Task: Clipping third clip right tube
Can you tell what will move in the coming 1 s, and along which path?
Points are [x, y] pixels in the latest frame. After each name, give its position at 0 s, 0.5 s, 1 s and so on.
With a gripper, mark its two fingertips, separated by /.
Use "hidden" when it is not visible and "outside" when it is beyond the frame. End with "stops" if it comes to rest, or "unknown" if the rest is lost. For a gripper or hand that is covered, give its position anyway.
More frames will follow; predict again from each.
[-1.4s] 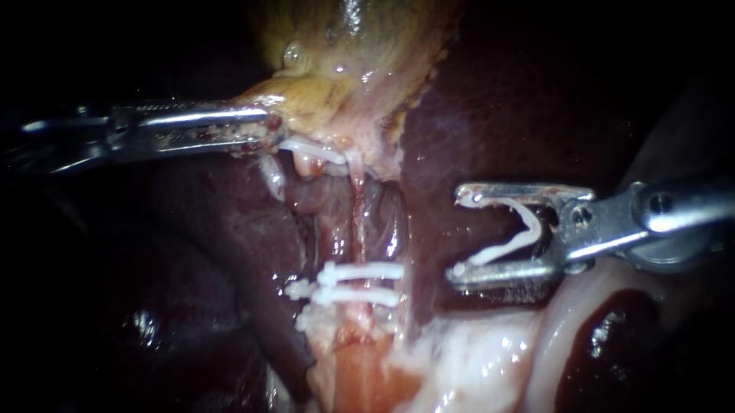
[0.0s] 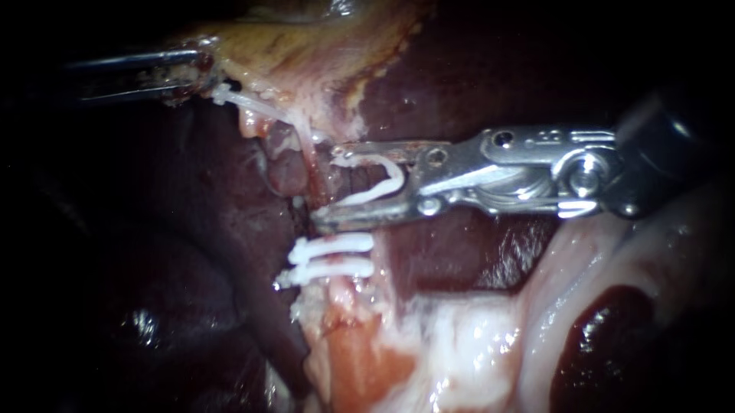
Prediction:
white surgical clip: [366, 188] [315, 170] [295, 186]
right gripper: [333, 151]/[312, 223] [278, 138]/[260, 205] [247, 157]/[233, 225]

